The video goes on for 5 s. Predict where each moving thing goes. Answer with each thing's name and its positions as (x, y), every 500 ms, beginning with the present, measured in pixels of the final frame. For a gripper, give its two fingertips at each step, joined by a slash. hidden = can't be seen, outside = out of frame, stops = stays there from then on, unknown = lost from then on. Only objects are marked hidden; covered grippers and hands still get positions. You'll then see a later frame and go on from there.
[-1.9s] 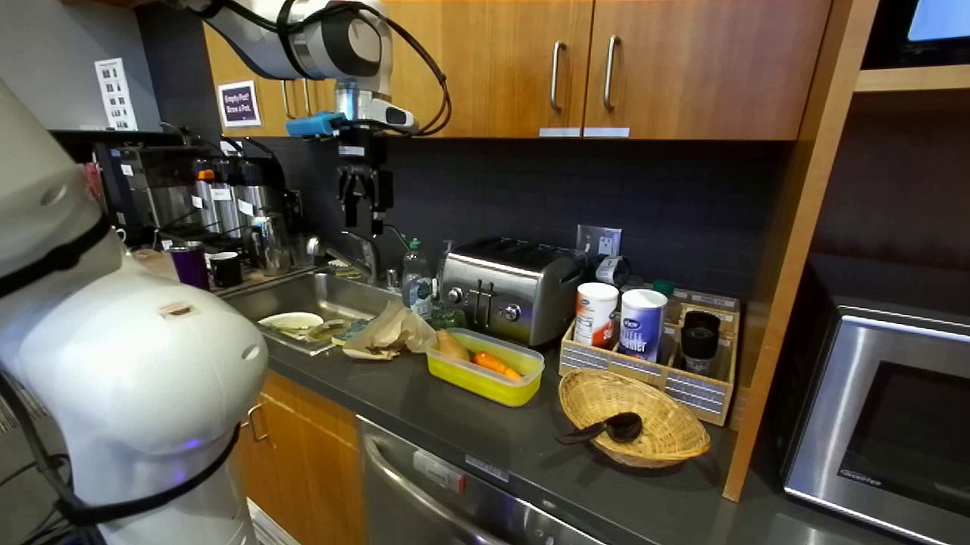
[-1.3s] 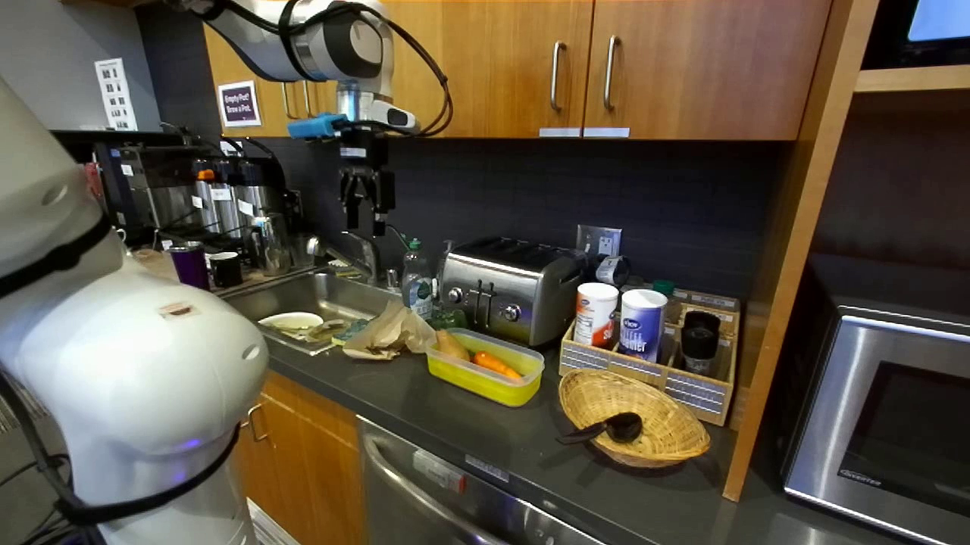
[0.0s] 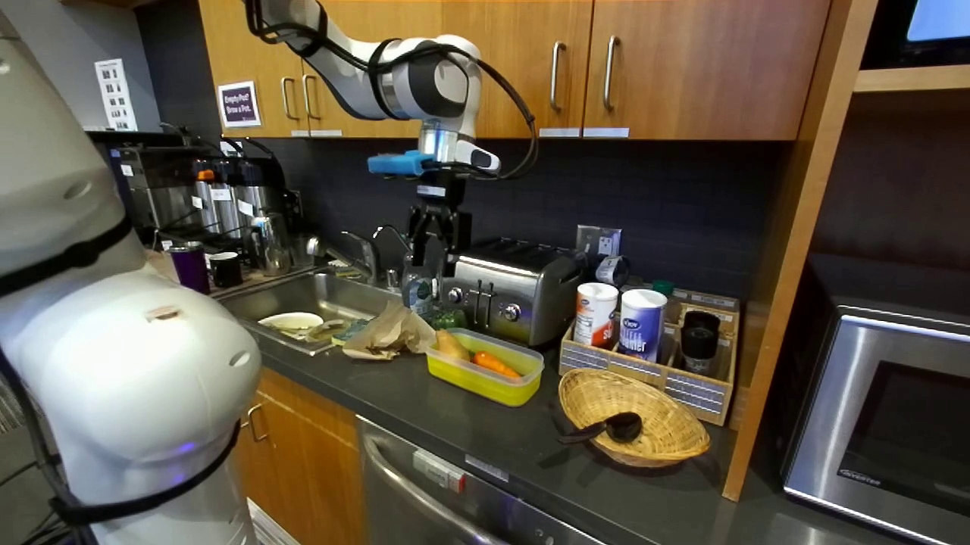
gripper: (447, 276)/(418, 266) (471, 286)/(442, 274) (490, 295)/(460, 283) (487, 291)/(457, 279) (486, 291)/(456, 279) (485, 292)/(455, 280) (480, 307)/(451, 292) (480, 321)/(453, 301) (486, 335)/(461, 310) (509, 350)/(485, 323) (522, 348)/(498, 322)

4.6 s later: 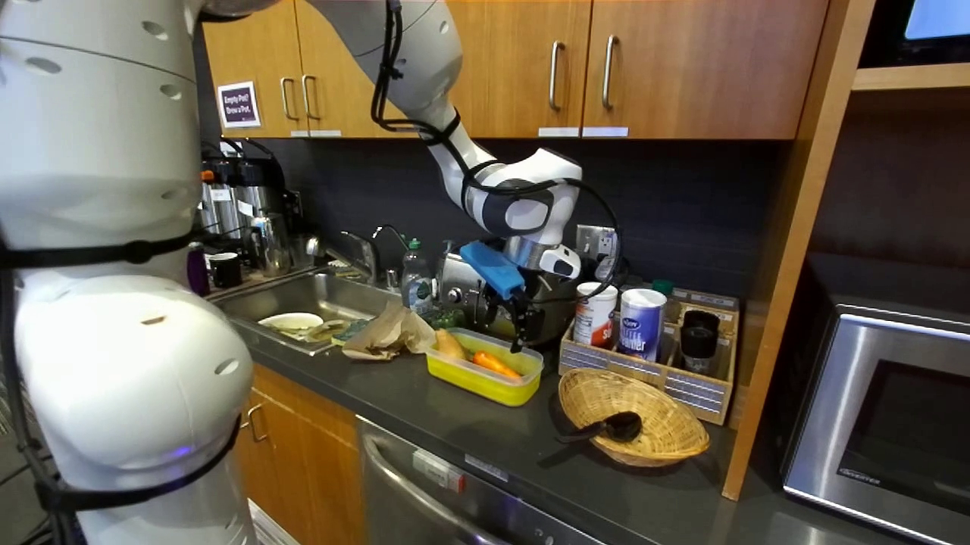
gripper: (513, 351)/(489, 324) (523, 347)/(499, 321) (522, 349)/(500, 322) (505, 357)/(488, 330) (497, 357)/(481, 330) (492, 358)/(476, 331) (490, 357)/(474, 330) (488, 356)/(472, 329) (487, 363)/(472, 337) (499, 375)/(485, 348) (509, 374)/(496, 351)

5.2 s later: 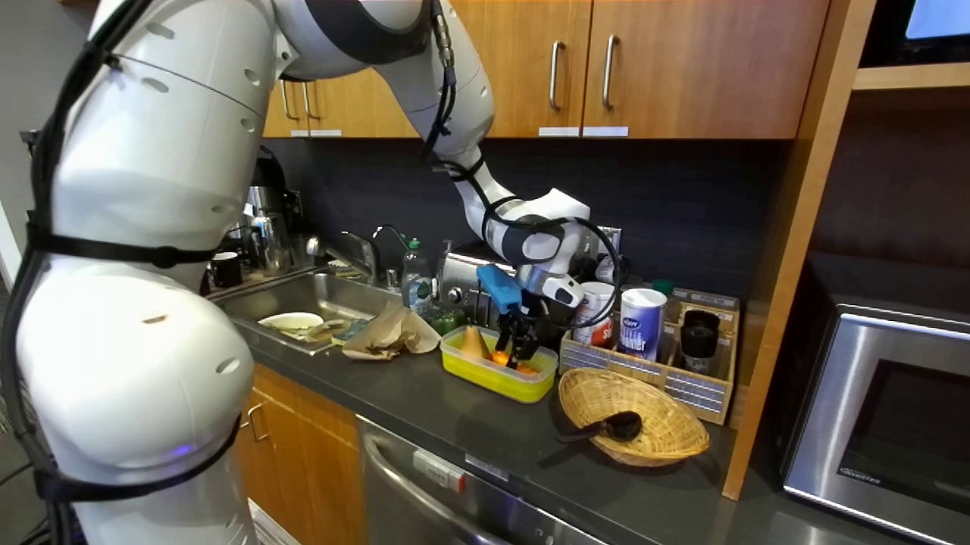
gripper: (509, 368)/(500, 351) (509, 363)/(503, 352) (510, 362)/(504, 352) (509, 362)/(504, 352) (508, 362)/(504, 352) (505, 362)/(501, 352) (500, 362)/(496, 352) (497, 352)/(493, 342) (491, 338)/(487, 328) (488, 335)/(485, 324) (490, 354)/(484, 331)

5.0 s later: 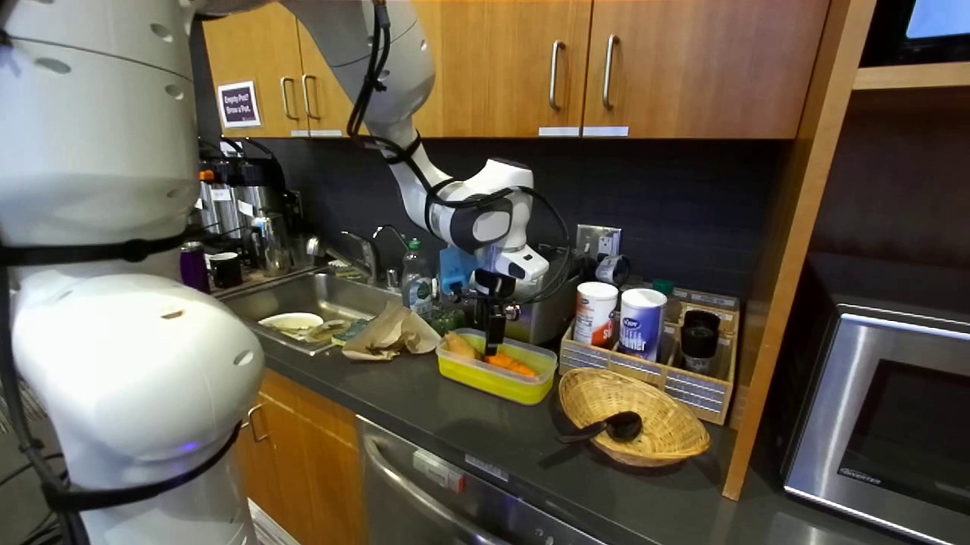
orange carrot: (509, 365) (509, 365) (510, 363) (511, 361) (514, 360) (522, 359) (531, 357) (533, 358) (533, 362) (531, 365) (528, 368)
tan pear-shaped fruit: (461, 348) (461, 348) (463, 347) (466, 345) (470, 341) (483, 337) (495, 334) (496, 334) (491, 338) (487, 341) (483, 343)
gripper: (490, 354)/(484, 331) (495, 367)/(490, 343) (500, 367)/(493, 343) (505, 368)/(497, 344) (510, 368)/(500, 345) (515, 369)/(507, 351) (515, 367)/(509, 355) (515, 367)/(509, 355) (509, 373)/(504, 360) stops

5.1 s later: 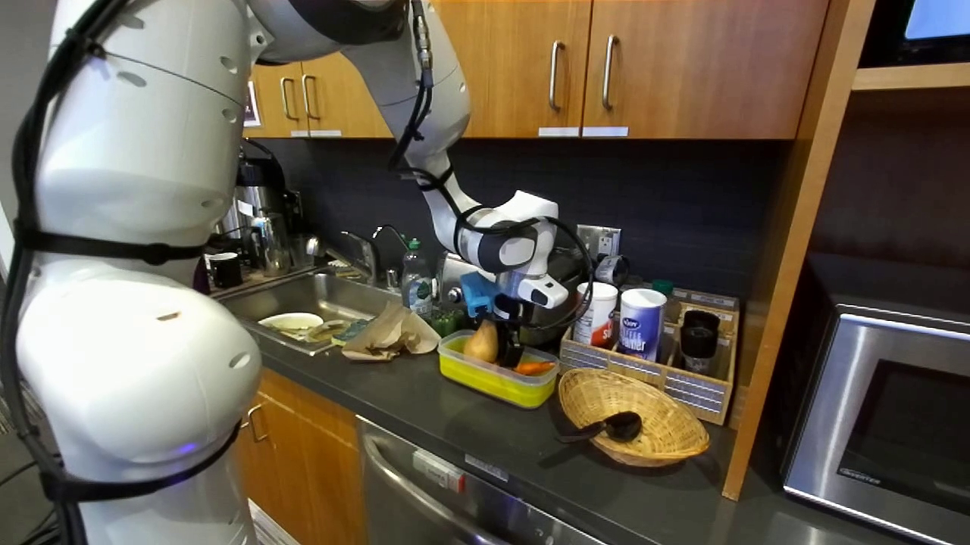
gripper: (502, 377)/(498, 363) (498, 377)/(493, 363) (497, 374)/(492, 360) (497, 365)/(492, 351) (496, 361)/(491, 347) (497, 364)/(490, 341) (496, 366)/(489, 340) (496, 371)/(489, 345) (497, 368)/(491, 346) (494, 362)/(493, 356) (494, 358)/(493, 358)

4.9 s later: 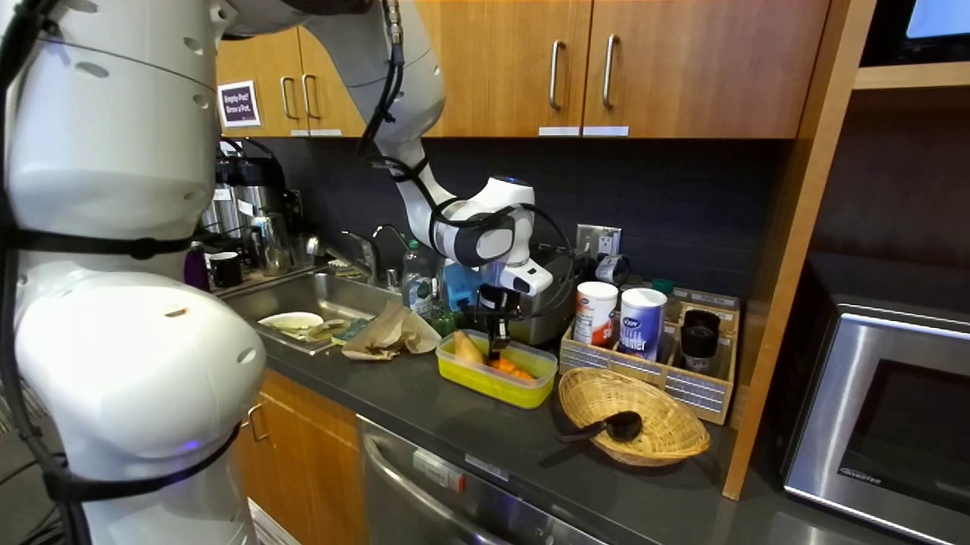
gripper: (493, 358)/(493, 358) (494, 358)/(494, 358) (493, 357)/(493, 357) (492, 348)/(492, 348) (494, 354)/(491, 342) (495, 359)/(489, 335) (495, 366)/(488, 341) (496, 369)/(489, 345) stops

